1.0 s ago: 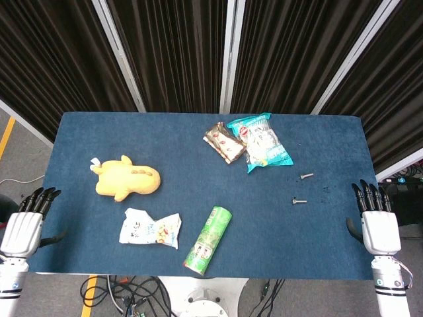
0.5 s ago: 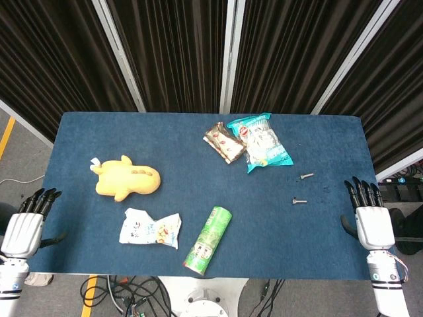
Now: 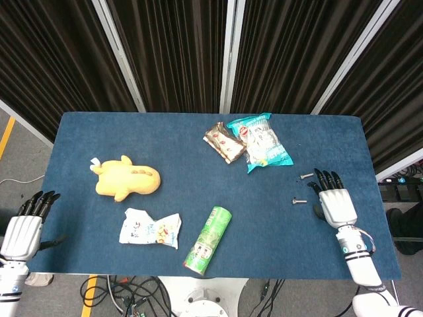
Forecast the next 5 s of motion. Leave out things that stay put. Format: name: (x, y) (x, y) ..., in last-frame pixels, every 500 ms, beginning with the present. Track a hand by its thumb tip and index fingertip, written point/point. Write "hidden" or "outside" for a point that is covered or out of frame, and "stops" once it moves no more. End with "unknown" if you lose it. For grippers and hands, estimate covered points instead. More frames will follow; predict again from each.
right robot hand: (315, 205)/(308, 184) (309, 207)/(303, 192) (307, 206)/(302, 197) (305, 205)/(303, 200) (307, 202)/(305, 198) (306, 199)/(303, 194) (303, 198)/(300, 193) (302, 197)/(298, 192) (301, 197)/(296, 187) (316, 192)/(310, 177) (325, 184)/(319, 168)

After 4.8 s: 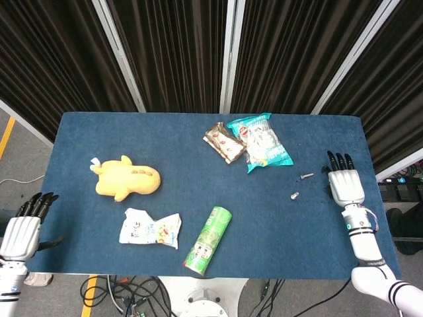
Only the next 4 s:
right robot hand: (328, 186)/(322, 171) (320, 181)/(314, 164) (313, 180)/(307, 170) (313, 181)/(309, 173) (314, 180)/(312, 175) (315, 179)/(312, 173) (314, 178)/(311, 172) (314, 178)/(312, 172) (315, 179)/(310, 167)

